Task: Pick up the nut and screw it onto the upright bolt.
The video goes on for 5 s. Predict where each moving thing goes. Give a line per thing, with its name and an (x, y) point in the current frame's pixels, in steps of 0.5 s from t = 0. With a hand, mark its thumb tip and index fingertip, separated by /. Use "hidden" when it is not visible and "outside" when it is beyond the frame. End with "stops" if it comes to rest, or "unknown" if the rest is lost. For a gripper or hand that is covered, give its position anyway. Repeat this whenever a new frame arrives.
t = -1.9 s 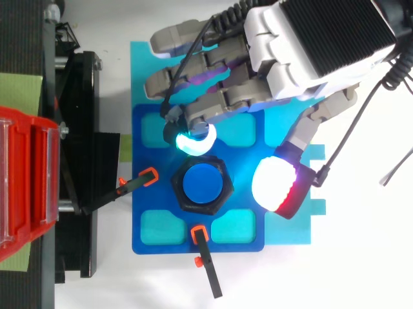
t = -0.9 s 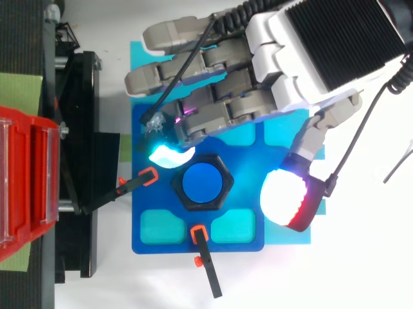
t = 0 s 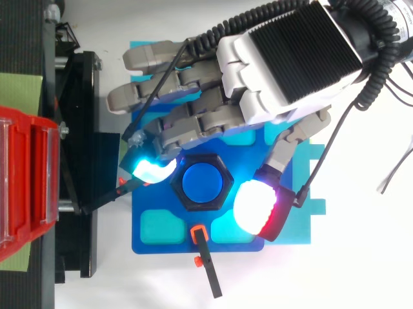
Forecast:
five-fingered robot hand: (248, 218)/(154, 173) (248, 209)/(166, 162) (255, 190)/(185, 141) (258, 184)/(184, 138) (259, 188)/(149, 151) (246, 208)/(151, 170) (236, 223)/(153, 185) (238, 218)/(158, 179) (242, 209)/(167, 166) (247, 200)/(176, 156) (251, 191)/(185, 146)

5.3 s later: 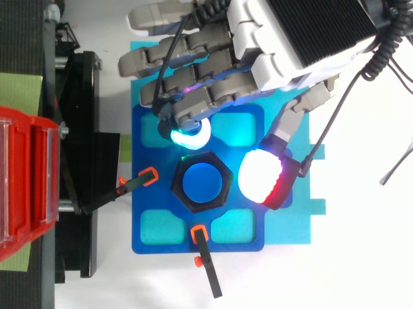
five-fingered robot hand: (254, 185)/(191, 140) (261, 182)/(164, 142) (252, 202)/(153, 161) (251, 217)/(153, 177) (254, 220)/(153, 179) (253, 218)/(157, 178) (253, 216)/(156, 176) (256, 213)/(157, 174) (257, 206)/(163, 166) (258, 196)/(173, 154) (260, 188)/(185, 143)

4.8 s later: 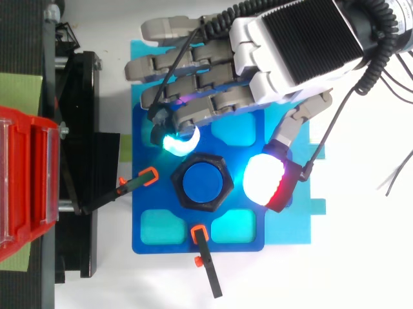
five-fingered robot hand: (259, 189)/(181, 145) (261, 187)/(190, 140) (261, 187)/(187, 142) (259, 192)/(188, 143) (259, 199)/(185, 148) (269, 202)/(179, 152) (310, 191)/(196, 140) (383, 197)/(243, 109) outside outside outside

